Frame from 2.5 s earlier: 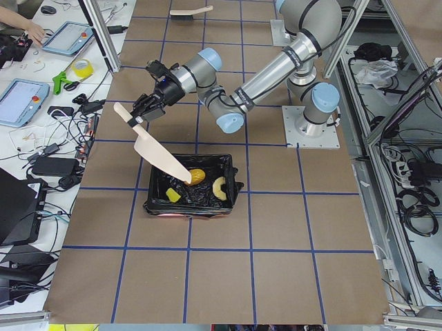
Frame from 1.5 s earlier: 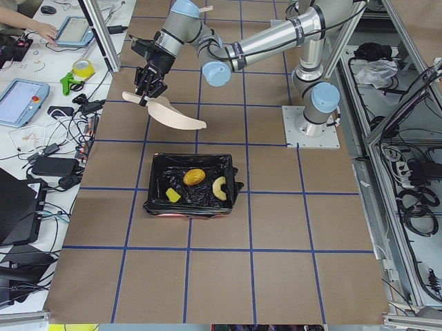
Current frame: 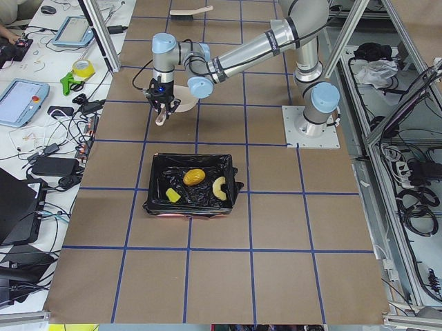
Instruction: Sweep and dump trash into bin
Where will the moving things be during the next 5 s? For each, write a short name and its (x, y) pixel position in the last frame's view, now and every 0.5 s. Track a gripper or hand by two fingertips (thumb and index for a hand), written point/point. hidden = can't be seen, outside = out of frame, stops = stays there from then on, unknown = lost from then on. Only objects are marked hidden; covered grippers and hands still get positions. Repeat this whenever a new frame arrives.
beige dustpan: (177, 101) (173, 102) (170, 104) stops

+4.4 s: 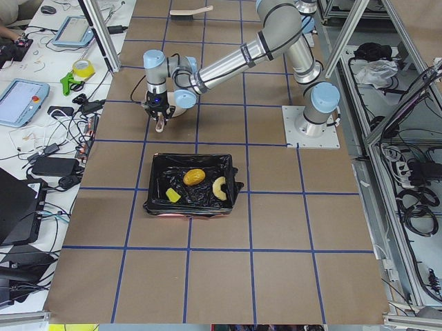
person's hand: (20, 37)/(18, 41) (20, 37)/(18, 41) (20, 37)/(18, 41) (20, 37)/(18, 41) (20, 37)/(18, 41) (20, 37)/(18, 41) (20, 37)/(18, 41) (20, 37)/(18, 41) (35, 19)/(38, 23) (49, 3)/(55, 7) (50, 3)/(56, 8)
robot's left gripper: (165, 125)/(159, 124) (166, 124)/(159, 124) (165, 123)/(158, 122) (168, 118)/(153, 116) (167, 108)/(151, 104) (172, 95)/(155, 87) (182, 87)/(165, 78) (187, 76)/(177, 65) (199, 73)/(193, 61) (206, 62)/(201, 49) (211, 53)/(208, 40)

